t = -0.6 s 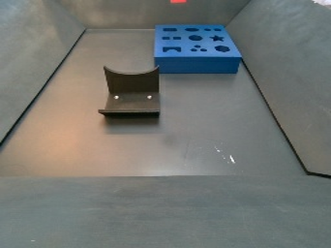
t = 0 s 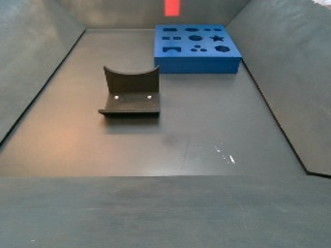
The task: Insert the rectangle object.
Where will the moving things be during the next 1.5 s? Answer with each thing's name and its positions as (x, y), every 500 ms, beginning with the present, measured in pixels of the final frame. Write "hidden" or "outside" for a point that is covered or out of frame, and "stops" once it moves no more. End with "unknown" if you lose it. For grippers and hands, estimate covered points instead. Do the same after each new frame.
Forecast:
red rectangular peg: (172, 7) (171, 13) (171, 14) (170, 15)

